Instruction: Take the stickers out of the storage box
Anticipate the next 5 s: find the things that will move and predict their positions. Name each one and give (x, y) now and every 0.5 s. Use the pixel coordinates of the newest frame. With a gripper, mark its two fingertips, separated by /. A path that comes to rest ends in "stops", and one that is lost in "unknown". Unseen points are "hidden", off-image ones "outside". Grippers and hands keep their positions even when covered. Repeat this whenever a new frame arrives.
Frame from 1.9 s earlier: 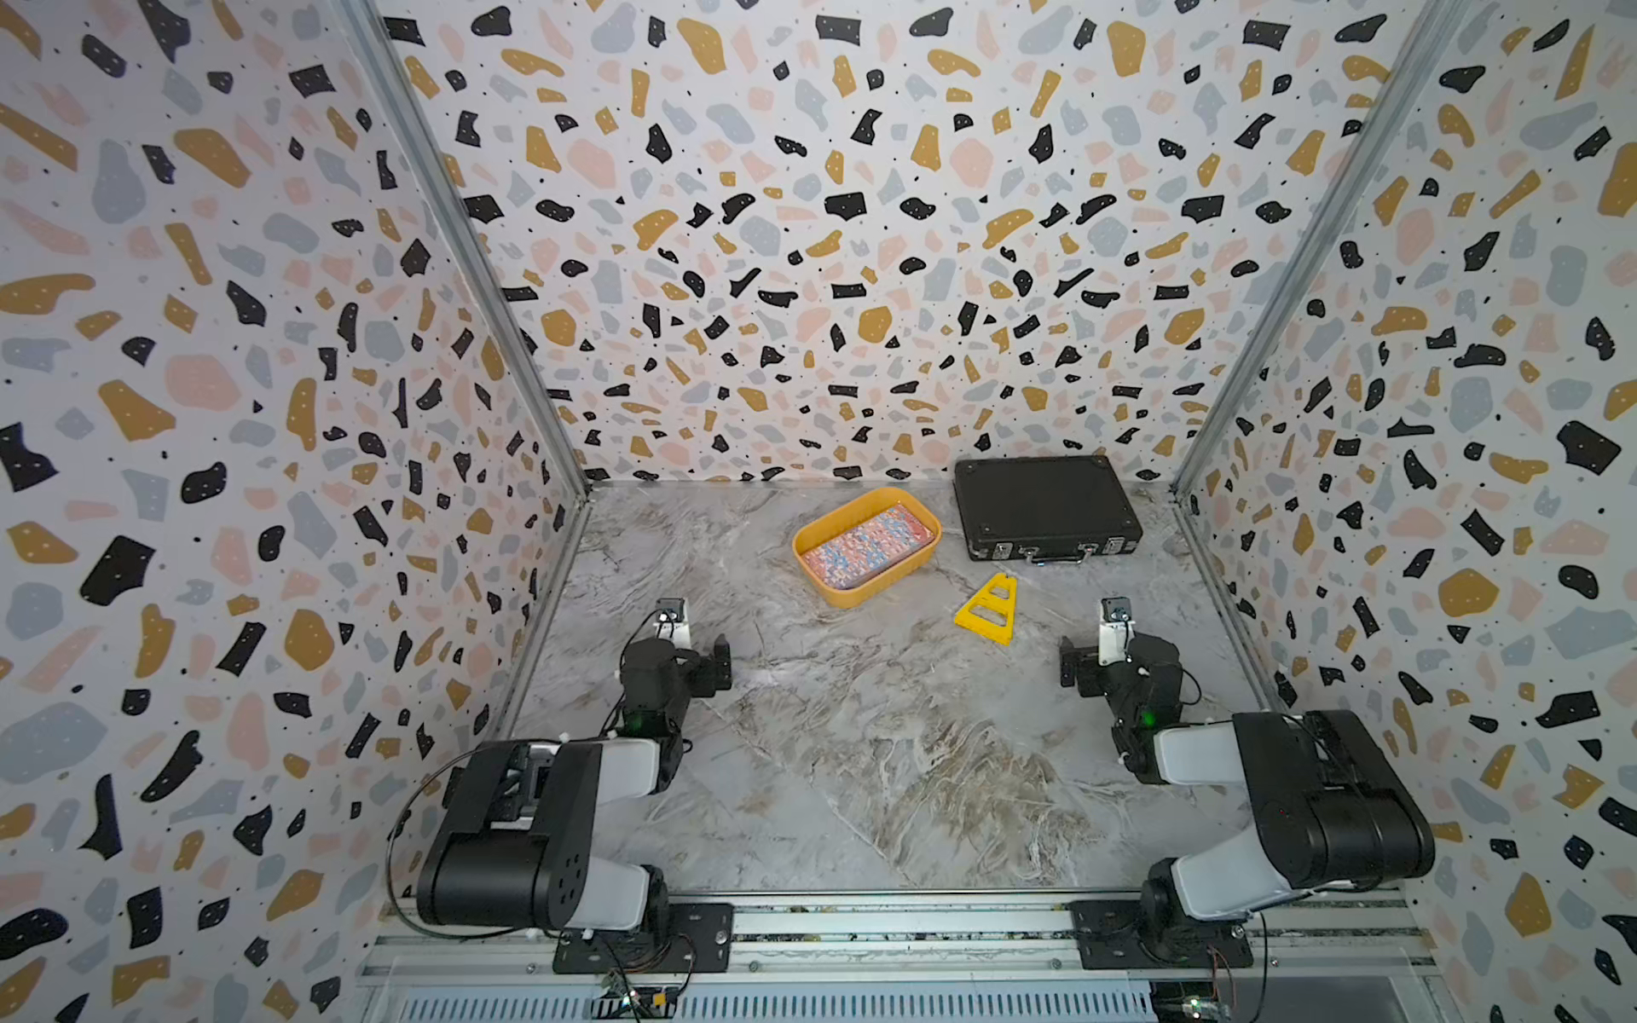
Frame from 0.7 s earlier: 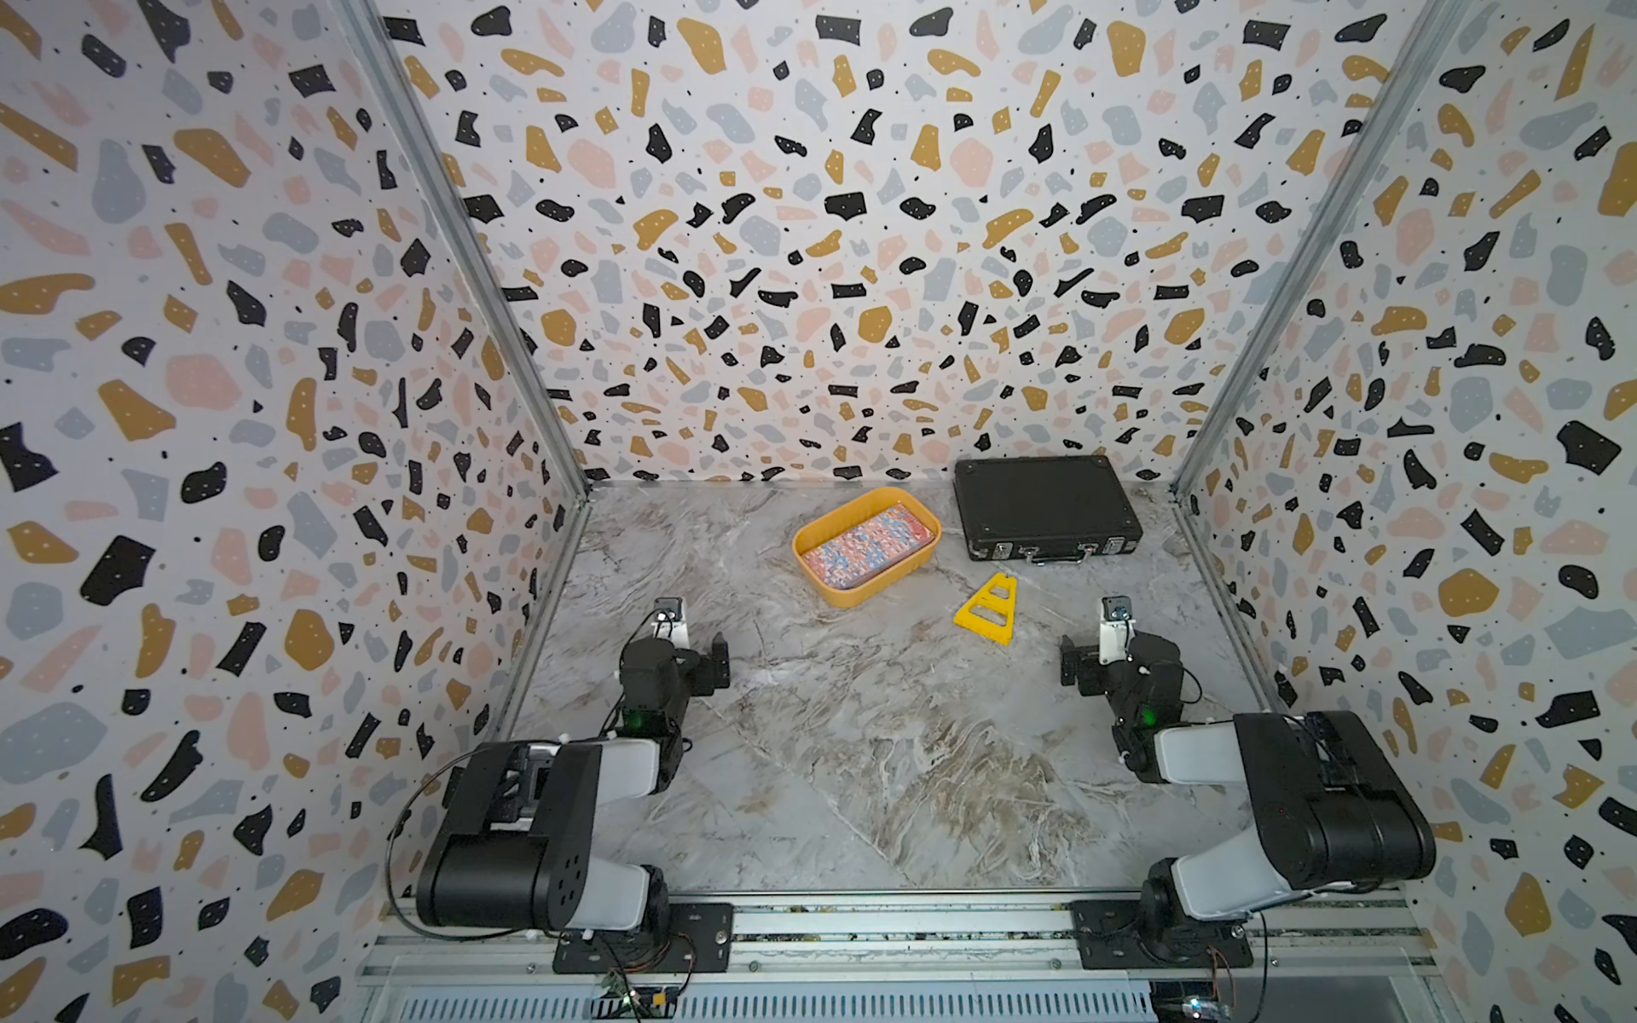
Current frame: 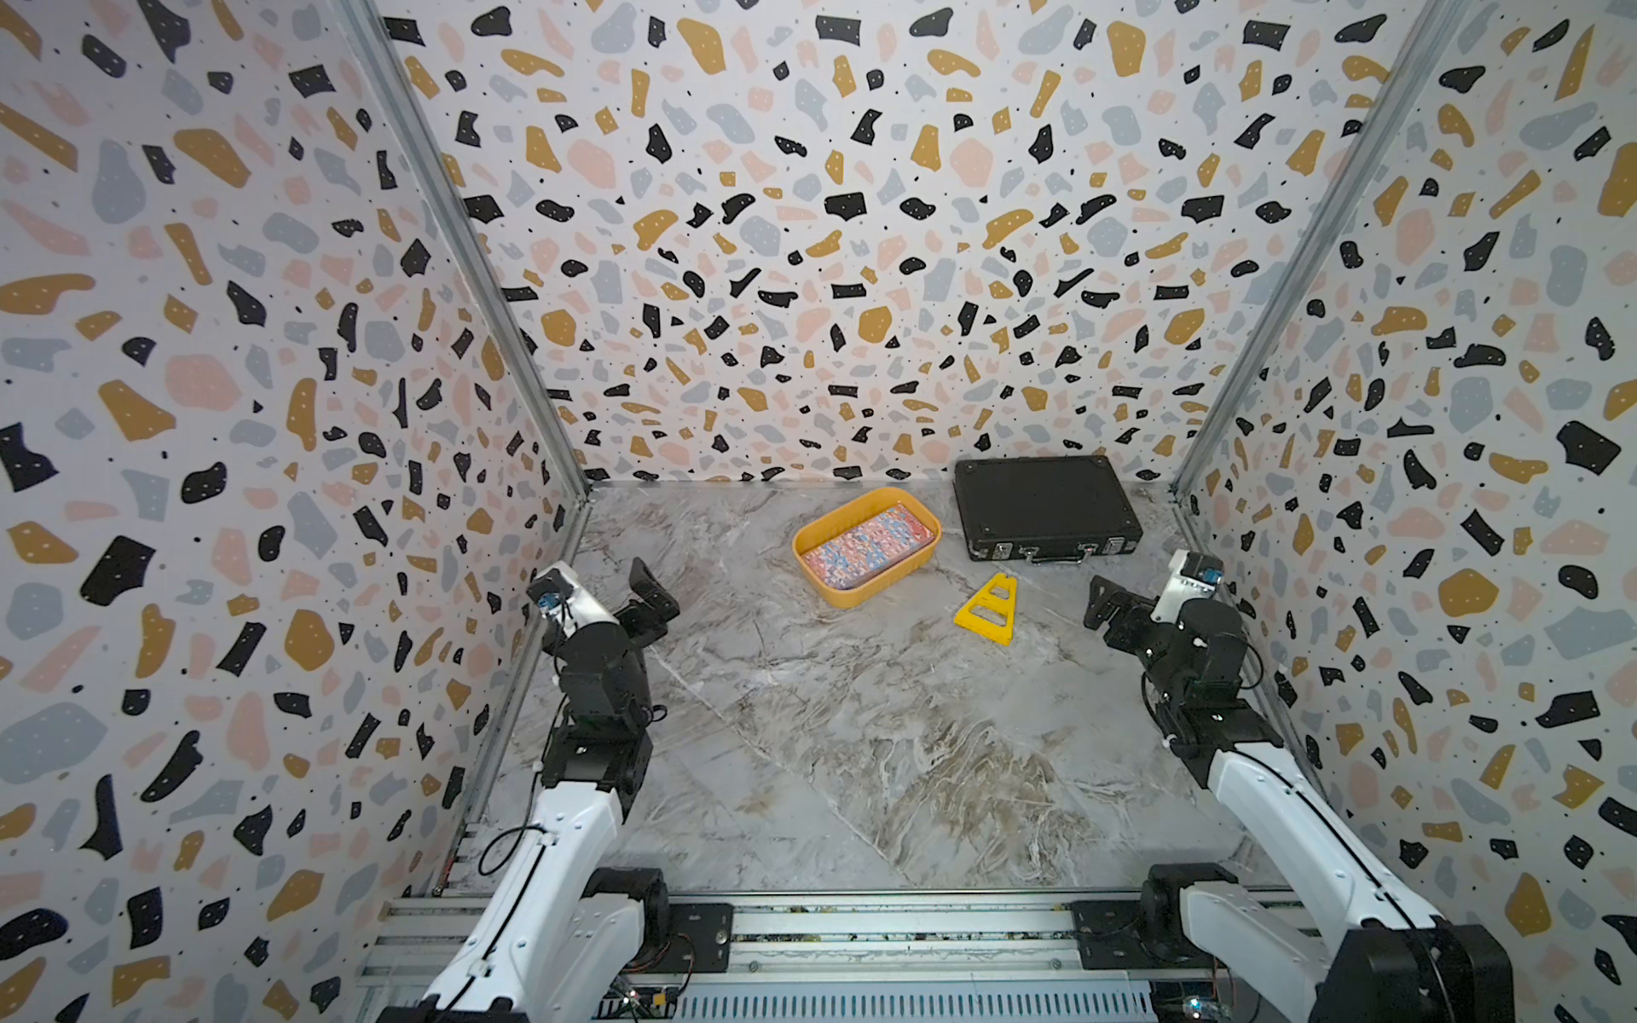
yellow storage box: (867, 545) (867, 545) (867, 545) (867, 545) (873, 547) (868, 591) (857, 632) (845, 653) (834, 674) stops
pink and blue sticker sheet: (864, 547) (864, 547) (864, 547) (864, 547) (872, 549) (866, 594) (855, 635) (844, 656) (833, 676) stops
left gripper: (637, 560)/(650, 591) (736, 518)/(741, 541) (803, 506)/(804, 526) (818, 517)/(818, 537) (818, 529)/(814, 544) (810, 589)/(803, 600) (803, 636)/(795, 647) (802, 648)/(793, 660) (801, 660)/(791, 673) (811, 629)/(806, 655) (813, 616)/(806, 637)
right gripper: (1095, 578)/(1087, 616) (1005, 638)/(1016, 677) (962, 661)/(981, 699) (954, 660)/(976, 698) (950, 656)/(973, 694) stops

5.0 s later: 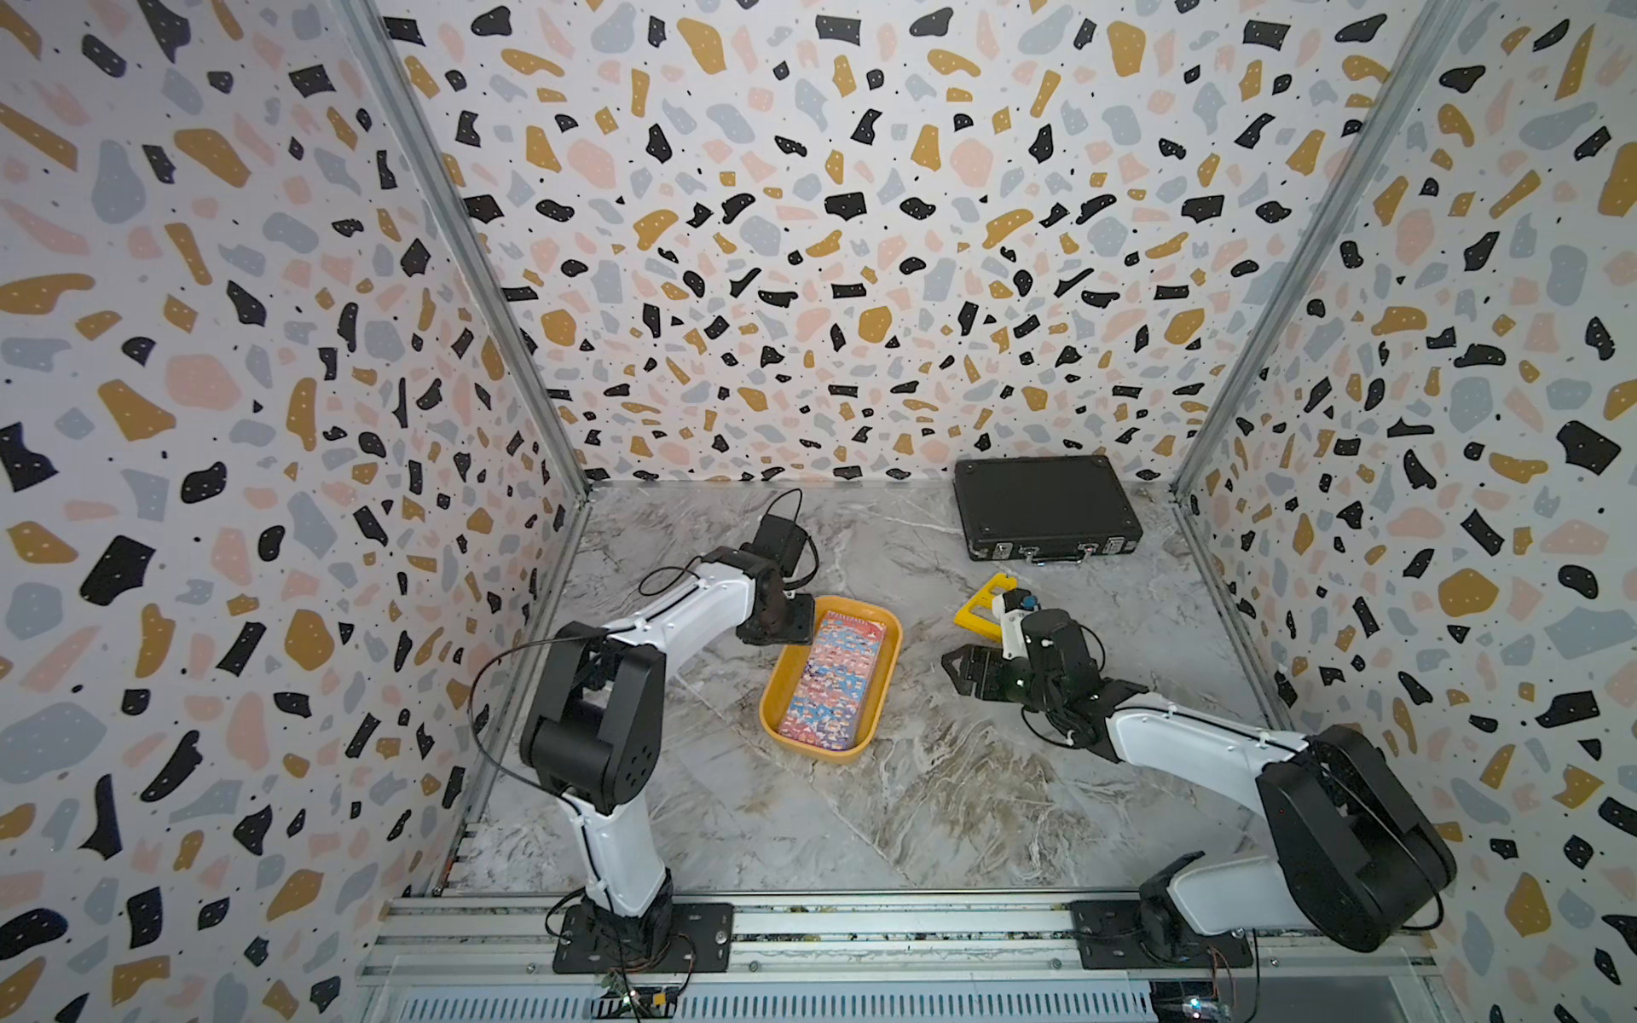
yellow storage box: (831, 678) (831, 678) (844, 670) (875, 657) (875, 639) stops
pink and blue sticker sheet: (831, 680) (831, 680) (844, 673) (875, 662) (872, 642) stops
left gripper: (813, 616)/(806, 637) (816, 619)/(808, 637) (824, 621)/(813, 634) (836, 637)/(824, 642) stops
right gripper: (941, 657)/(962, 691) (941, 670)/(959, 701) (952, 665)/(964, 698) (964, 632)/(985, 668) (900, 668)/(918, 696) (890, 655)/(903, 683) stops

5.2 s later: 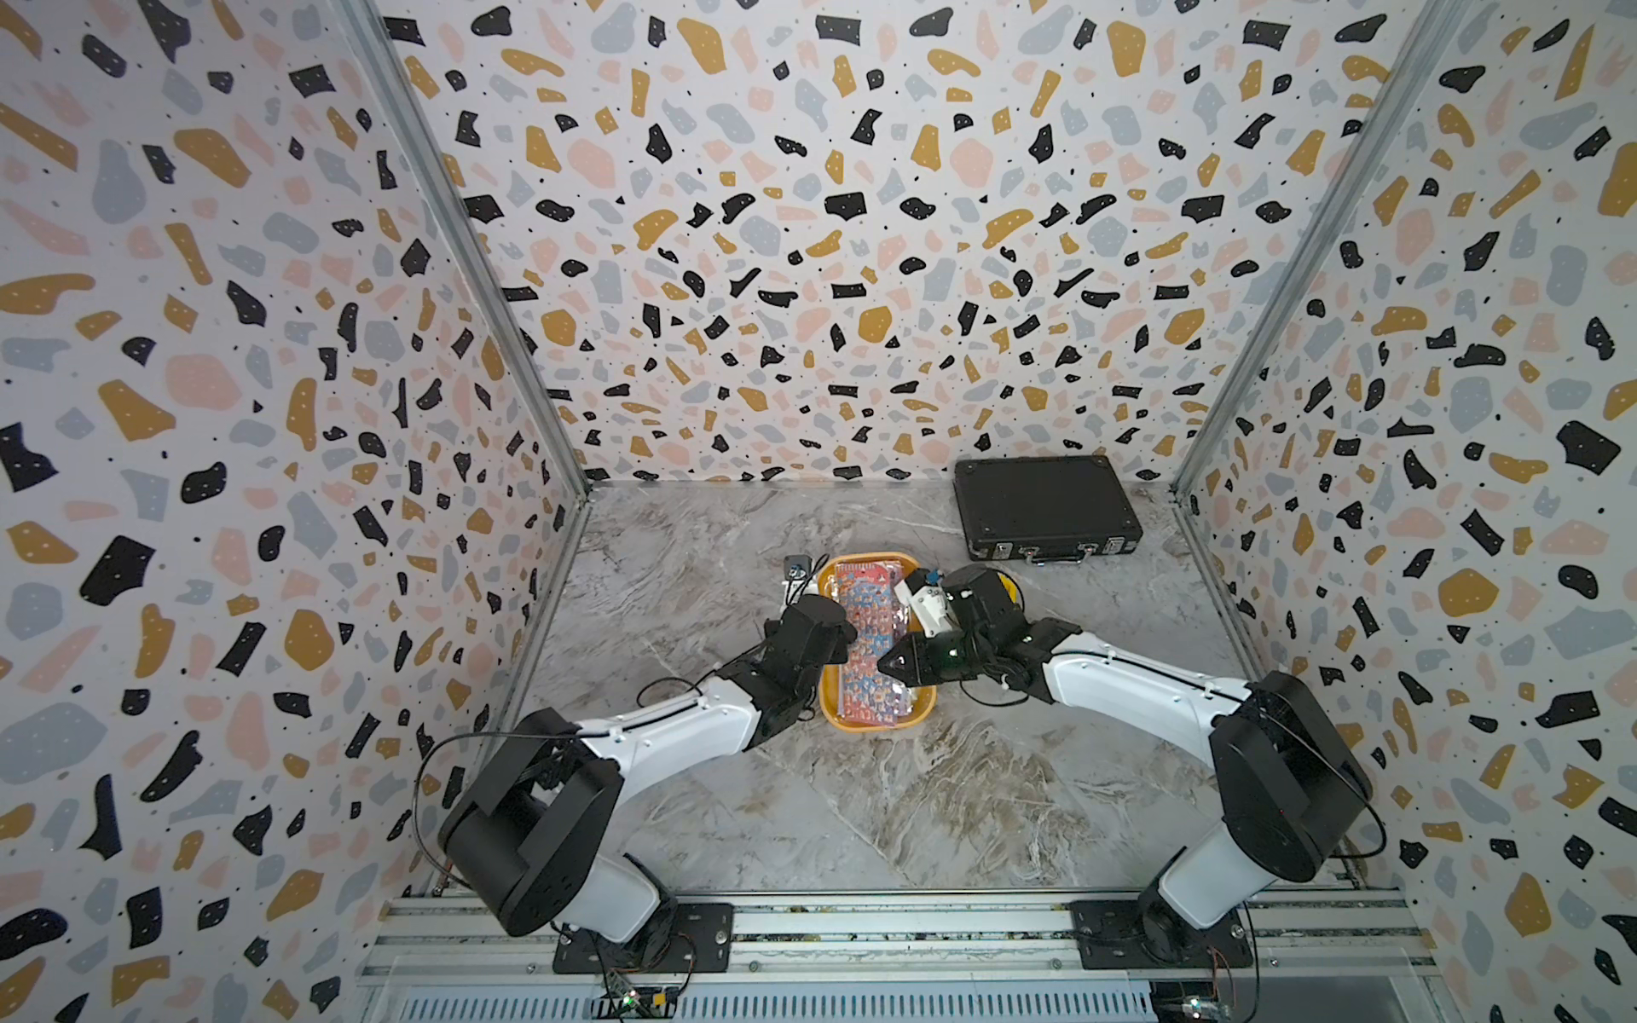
yellow storage box: (875, 642) (852, 636) (773, 623) (733, 632) (738, 634) (746, 635) (759, 637) (813, 648) (862, 659) (870, 649) (874, 648)
pink and blue sticker sheet: (872, 642) (893, 612) (912, 548) (847, 566) (810, 589) stops
pale purple sticker sheet: hidden (843, 637) (767, 629) (725, 637) (731, 639) (739, 640) (754, 641) (812, 651) (862, 660) (870, 649) (871, 647)
left gripper: (844, 639)/(829, 644) (825, 629)/(810, 634) (749, 619)/(736, 625) (707, 622)/(694, 627) (709, 625)/(697, 630) (714, 628)/(701, 633) (725, 630)/(712, 635) (777, 636)/(765, 641) (827, 641)/(815, 646) stops
right gripper: (877, 662)/(888, 673) (904, 635)/(912, 643) (917, 568)/(924, 575) (853, 574)/(859, 581) (821, 596)/(830, 604) (827, 591)/(843, 602) (848, 584)/(873, 596) (894, 614)/(916, 633) (909, 653)/(923, 684) (896, 663)/(897, 693) (883, 670)/(889, 697)

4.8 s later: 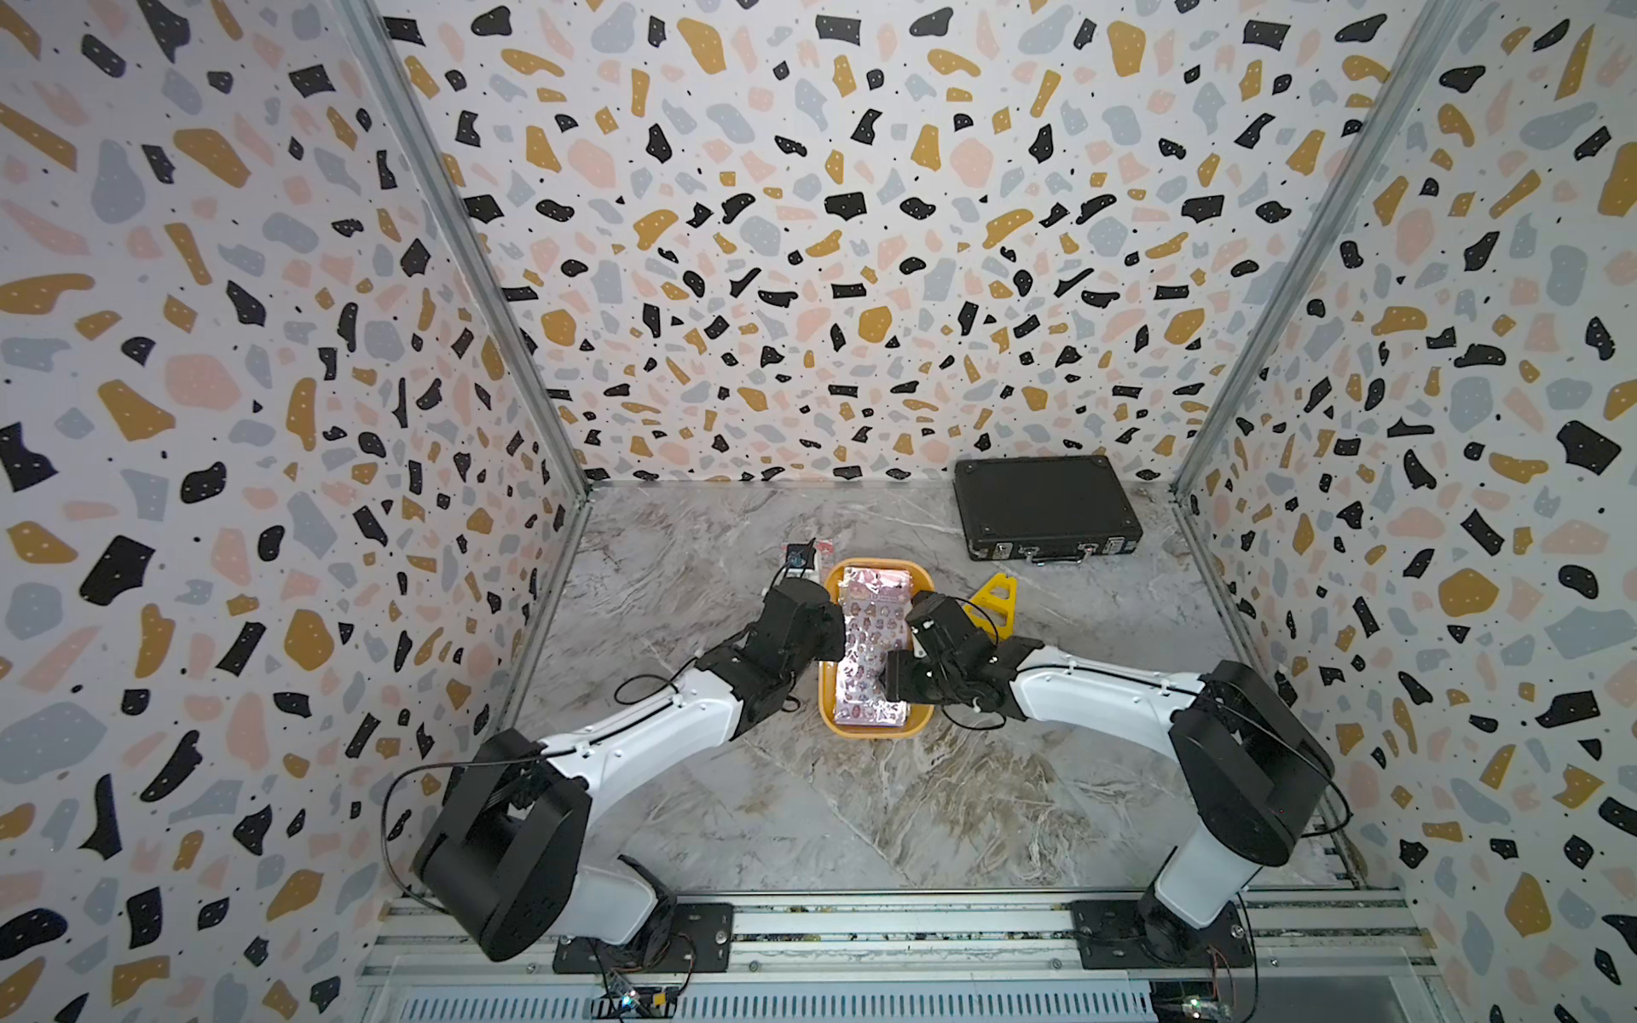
right gripper: (885, 665)/(888, 696) (880, 678)/(890, 698) (875, 683)/(893, 703) (900, 679)/(906, 707) (915, 674)/(923, 702) (908, 673)/(923, 698) (904, 677)/(921, 700) (901, 680)/(918, 702) (887, 677)/(908, 699) (877, 673)/(896, 692) (887, 658)/(898, 671)

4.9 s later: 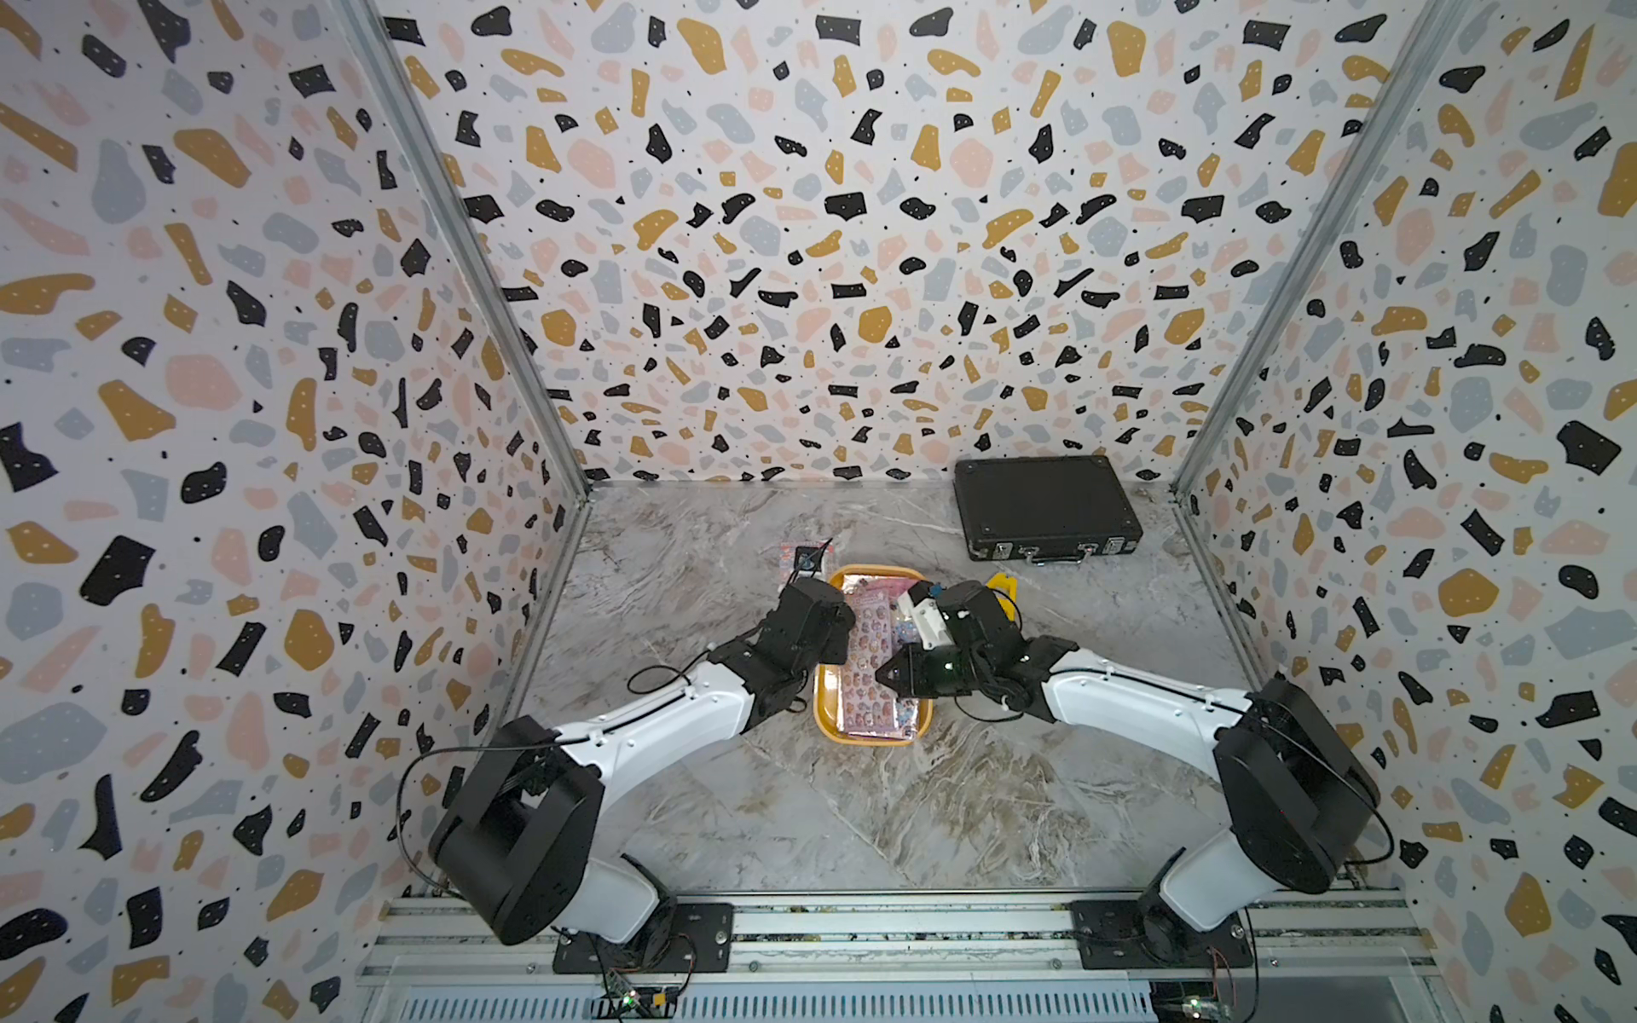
yellow storage box: (872, 655) (849, 650) (834, 650) (824, 650) (828, 647) (831, 645) (842, 646) (850, 647) stops
pale purple sticker sheet: (877, 655) (926, 588) (913, 591) (900, 593) stops
multicolored pink sticker sheet: (872, 655) (852, 650) (837, 651) (826, 652) (828, 650) (833, 647) (844, 649) stops
left gripper: (842, 642)/(829, 647) (821, 637)/(808, 642) (809, 637)/(797, 642) (801, 637)/(788, 642) (803, 635)/(790, 640) (805, 632)/(793, 637) (813, 633)/(801, 638) (821, 635)/(808, 640) stops
right gripper: (875, 673)/(888, 685) (934, 601)/(939, 611) (923, 595)/(930, 604) (911, 588)/(918, 596) (899, 593)/(916, 600) (918, 589)/(940, 597) (913, 634)/(938, 655) (895, 671)/(919, 700) (874, 682)/(896, 707) stops

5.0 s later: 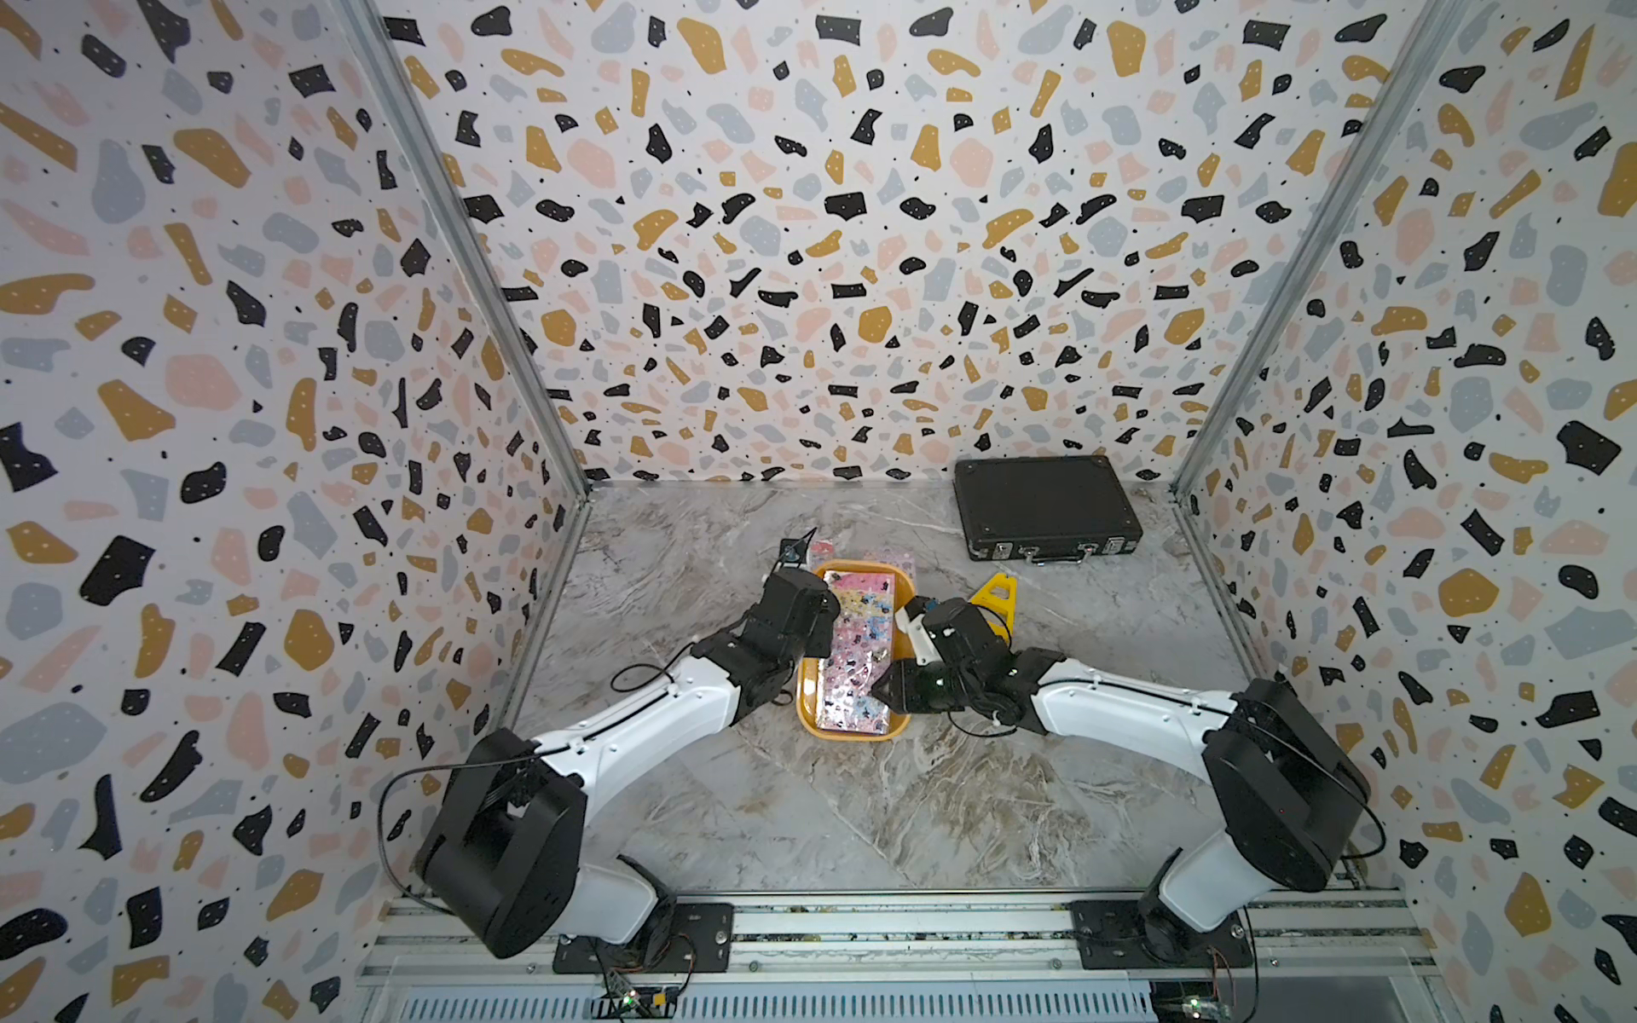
yellow storage box: (857, 650) (857, 650) (851, 652) (820, 664) (780, 670) (757, 661) (753, 645) (747, 644) (781, 653) (815, 662) (847, 670)
multicolored pink sticker sheet: (854, 652) (859, 649) (874, 645) (934, 632) (936, 678) (869, 726) (822, 736) (806, 737) stops
green sticker sheet: hidden hidden (846, 655) (815, 667) (776, 673) (756, 663) (753, 648) (747, 647) (781, 656) (815, 664) (847, 673)
left gripper: (826, 639)/(813, 644) (828, 639)/(815, 644) (821, 642)/(808, 647) (785, 652)/(770, 657) (741, 665)/(727, 672) (719, 669)/(706, 676) (715, 662)/(703, 671) (711, 668)/(701, 678) (739, 664)/(729, 674) (767, 661)/(757, 671) (793, 657)/(783, 668)
right gripper: (870, 688)/(885, 706) (870, 689)/(881, 703) (881, 688)/(889, 699) (938, 678)/(946, 688) (944, 719)/(952, 728) (881, 761)/(889, 769) (832, 770)/(841, 777) (818, 765)/(839, 777) (848, 736)/(868, 757) (878, 707)/(897, 737) (898, 680)/(918, 721)

